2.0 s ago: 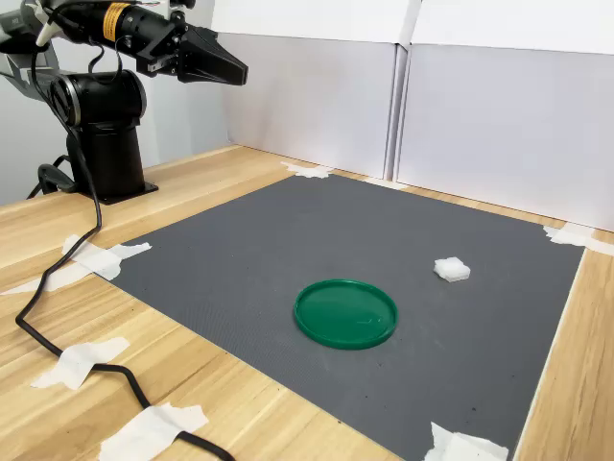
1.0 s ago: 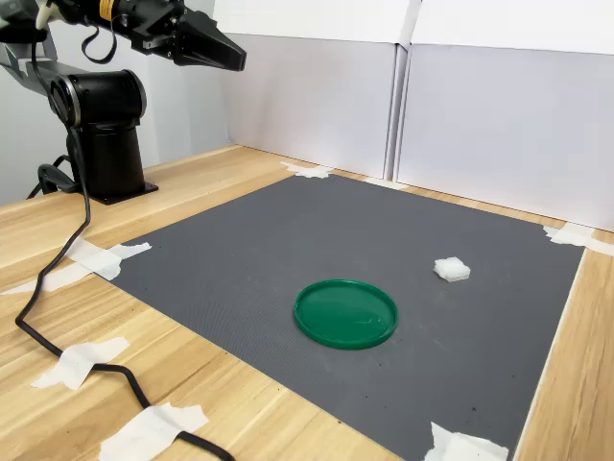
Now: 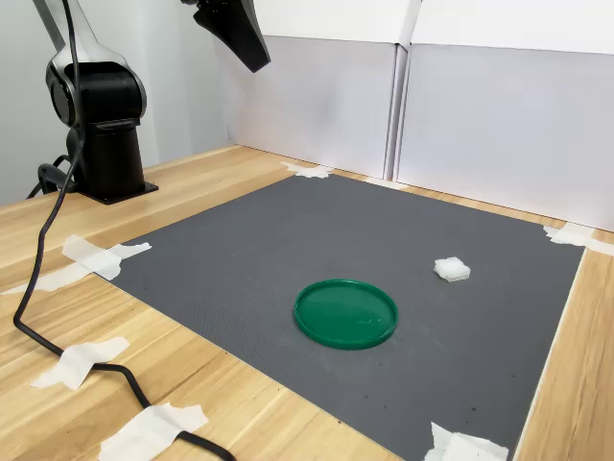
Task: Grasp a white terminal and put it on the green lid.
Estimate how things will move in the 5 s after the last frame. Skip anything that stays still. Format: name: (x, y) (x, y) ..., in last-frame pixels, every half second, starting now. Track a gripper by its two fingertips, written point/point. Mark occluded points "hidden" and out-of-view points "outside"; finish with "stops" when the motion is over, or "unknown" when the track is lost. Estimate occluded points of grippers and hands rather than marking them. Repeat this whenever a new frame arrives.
black robot gripper: (260, 66)/(263, 65) (285, 43)/(273, 42) (366, 78)/(350, 76) (419, 135)/(397, 123) (447, 192)/(421, 170) (457, 236)/(429, 209) (470, 259)/(441, 229) (474, 273)/(445, 241) (468, 281)/(440, 250) (467, 279)/(442, 253) (461, 279)/(445, 261)

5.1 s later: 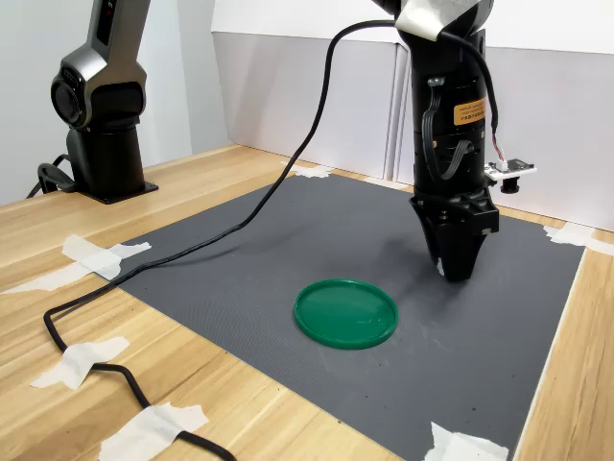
white terminal connector: (454, 268) (426, 246) (399, 225) (374, 215) (359, 253) (345, 291) (341, 300) stops
black robot gripper: (460, 279)/(446, 262) (429, 257)/(419, 241) (398, 235)/(393, 220) (370, 225)/(368, 210) (355, 263)/(354, 247) (341, 302)/(340, 284) (339, 311)/(338, 292) (340, 312)/(338, 293) (345, 277)/(338, 256) (332, 112)/(319, 113) (249, 80)/(246, 80)

